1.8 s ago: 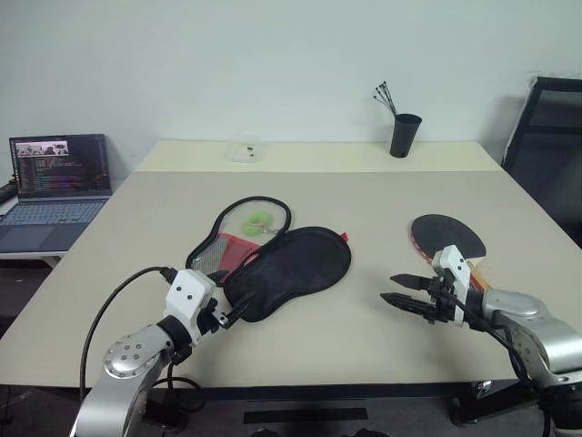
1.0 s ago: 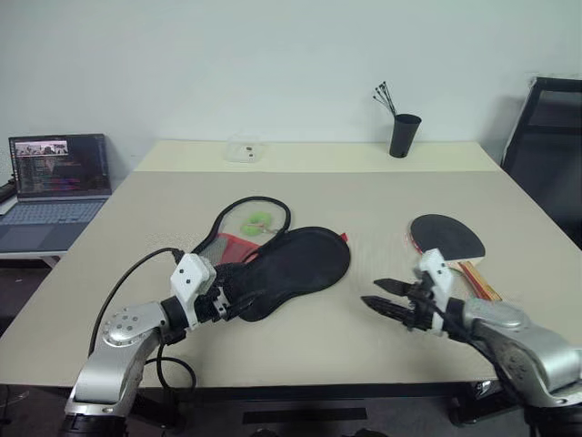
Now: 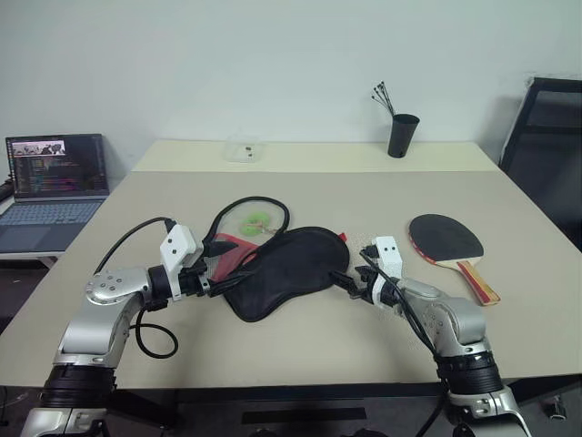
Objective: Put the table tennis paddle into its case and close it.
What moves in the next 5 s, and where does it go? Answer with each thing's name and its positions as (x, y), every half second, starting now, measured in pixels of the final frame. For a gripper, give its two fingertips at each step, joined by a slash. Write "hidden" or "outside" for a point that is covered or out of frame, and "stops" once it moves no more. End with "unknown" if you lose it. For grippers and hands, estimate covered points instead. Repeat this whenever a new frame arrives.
black and red paddle case: (269, 258) (263, 255) (258, 240) (253, 226) (255, 226) (259, 232) (260, 234) (254, 226) (247, 215) stops
left gripper: (238, 245)/(256, 271) (240, 244)/(255, 272) (239, 249)/(259, 275) (238, 253)/(263, 277) (251, 264)/(271, 280) (269, 282)/(276, 286) (303, 272)/(306, 274) (324, 251)/(332, 260) (313, 247)/(330, 272) (294, 203)/(327, 231) (252, 201)/(281, 221)
right gripper: (355, 268)/(328, 273) (305, 278)/(295, 285) (313, 270)/(306, 275) (321, 263)/(317, 266) (319, 256)/(315, 259) (318, 252)/(315, 256) (350, 251)/(346, 254) (373, 255)/(370, 258) (362, 261)/(360, 264) (355, 261)/(354, 264) (354, 262)/(352, 265)

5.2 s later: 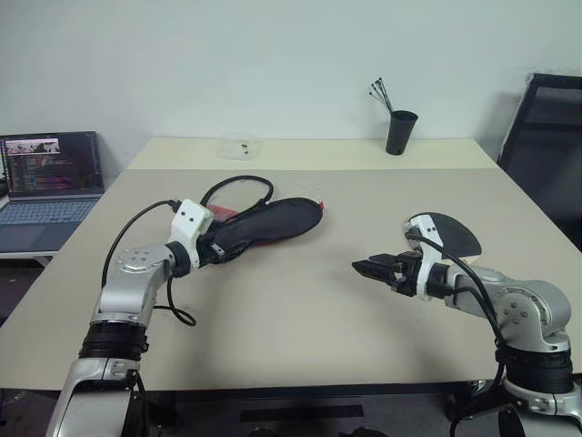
black and red paddle case: (249, 217) (248, 221) (250, 226) (251, 227) (250, 225) (251, 228) (251, 228) (268, 229) (285, 230) (306, 231) (310, 232)
left gripper: (235, 224)/(254, 241) (232, 250)/(253, 269) (243, 262)/(253, 271) (261, 267)/(264, 270) (280, 264)/(284, 269) (253, 244)/(272, 262) (246, 268)/(270, 288) (278, 263)/(295, 276) (311, 258)/(320, 265) (337, 253)/(342, 257) (310, 244)/(322, 252)
right gripper: (354, 262)/(352, 265) (354, 264)/(352, 266) (353, 264)/(351, 267) (355, 263)/(354, 266) (362, 262)/(360, 265) (356, 263)/(354, 266) (353, 264)/(351, 267) (364, 264)/(362, 266) (375, 263)/(372, 266) (380, 262)/(378, 265) (368, 256)/(365, 260)

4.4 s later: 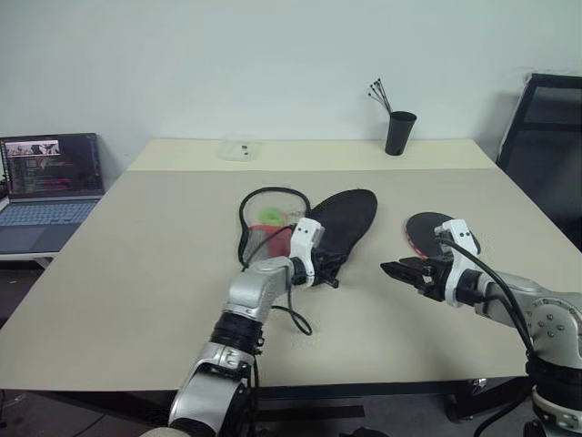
black and red paddle case: (306, 230) (309, 231) (313, 232) (316, 233) (315, 233) (313, 232) (315, 234) (333, 241) (345, 246) stops
left gripper: (342, 255)/(346, 258) (315, 246)/(326, 253) (288, 237)/(307, 249) (266, 230)/(291, 245) (267, 233)/(291, 248) (267, 236)/(290, 251) (273, 237)/(296, 254) (284, 236)/(307, 256) (294, 237)/(316, 259) (303, 239)/(325, 262) (318, 240)/(334, 268)
right gripper: (383, 263)/(380, 266) (371, 258)/(367, 261) (359, 252)/(354, 255) (346, 249)/(341, 253) (339, 253)/(333, 258) (331, 258)/(326, 263) (345, 261)/(340, 265) (381, 266)/(377, 269) (411, 259)/(401, 268) (440, 231)/(416, 251) (475, 263)/(445, 271)

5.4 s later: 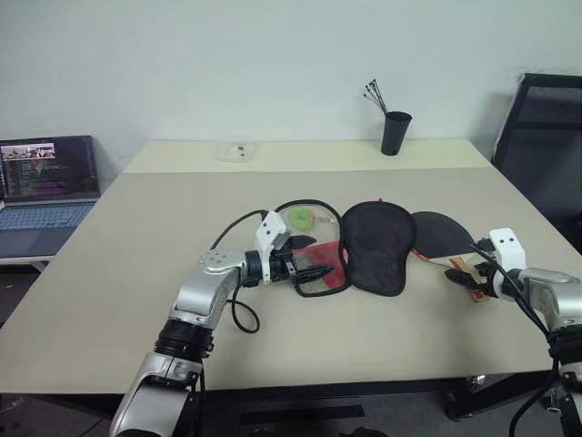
black and red paddle case: (345, 247) (347, 247) (341, 246) (339, 246) (339, 246) (337, 246) (339, 246) (340, 247) (349, 247) (362, 239) (368, 241)
table tennis paddle: (444, 246) (460, 240) (417, 222) (378, 216) (373, 225) (372, 234) (374, 236) (376, 236) (384, 238) (382, 237) (378, 236)
left gripper: (316, 240)/(334, 268) (312, 246)/(329, 274) (312, 250)/(330, 277) (313, 250)/(332, 277) (314, 250)/(332, 277) (301, 251)/(320, 277) (268, 249)/(288, 271) (246, 242)/(263, 259) (279, 251)/(283, 254) (326, 224)/(328, 227) (326, 220)/(328, 223)
right gripper: (474, 265)/(445, 271) (479, 260)/(462, 265) (429, 247)/(416, 250) (386, 242)/(373, 245) (379, 250)/(366, 252) (377, 256)/(362, 259) (378, 245)/(355, 256) (383, 235)/(362, 261) (393, 233)/(368, 262) (414, 234)/(389, 261) (422, 238)/(394, 254)

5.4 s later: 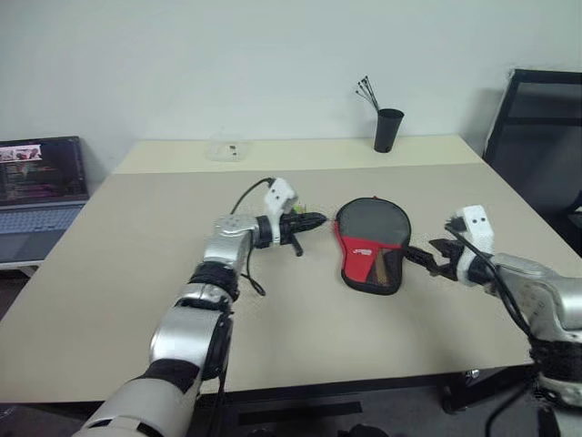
black and red paddle case: (373, 243) (372, 243) (369, 242) (348, 244) (321, 257) (314, 285) (320, 304) (323, 307) stops
table tennis paddle: (375, 236) (374, 235) (371, 235) (349, 237) (322, 249) (314, 275) (321, 292) stops
left gripper: (326, 217)/(327, 219) (318, 217)/(319, 220) (316, 218)/(317, 220) (296, 246)/(297, 249) (277, 280)/(278, 283) (274, 287)/(274, 291) (272, 288)/(272, 290) (270, 282)/(271, 285) (263, 264)/(265, 267) (256, 243)/(269, 255) (260, 237)/(281, 255)
right gripper: (428, 241)/(398, 249) (406, 248)/(386, 252) (387, 252)/(379, 256) (361, 255)/(355, 258) (334, 267)/(329, 270) (329, 294)/(324, 297) (336, 313)/(331, 317) (350, 308)/(338, 318) (352, 279)/(329, 301) (328, 264)/(305, 290) (318, 266)/(296, 292)

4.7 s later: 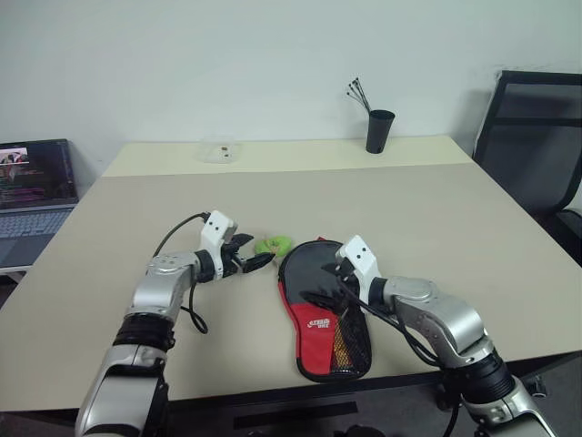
black and red paddle case: (324, 308) (324, 308) (324, 308) (324, 308) (325, 309) (328, 310) (335, 312) (337, 312) (334, 312) stops
table tennis paddle: (324, 295) (324, 295) (324, 295) (325, 296) (326, 297) (328, 298) (337, 300) (339, 301) (336, 301) (333, 300) (331, 300)
left gripper: (254, 237)/(276, 255) (263, 237)/(284, 254) (273, 243)/(284, 251) (281, 243)/(284, 246) (308, 238)/(311, 241) (342, 241)/(344, 244) (368, 249)/(371, 251) (377, 256)/(381, 260) (364, 238)/(378, 249) (296, 235)/(313, 252) (259, 234)/(277, 254)
right gripper: (321, 267)/(299, 293) (316, 265)/(294, 292) (313, 269)/(290, 295) (316, 272)/(295, 295) (322, 282)/(300, 304) (318, 298)/(297, 319) (314, 304)/(292, 325) (313, 306)/(290, 326) (311, 305)/(287, 327) (343, 266)/(317, 284) (365, 256)/(344, 266)

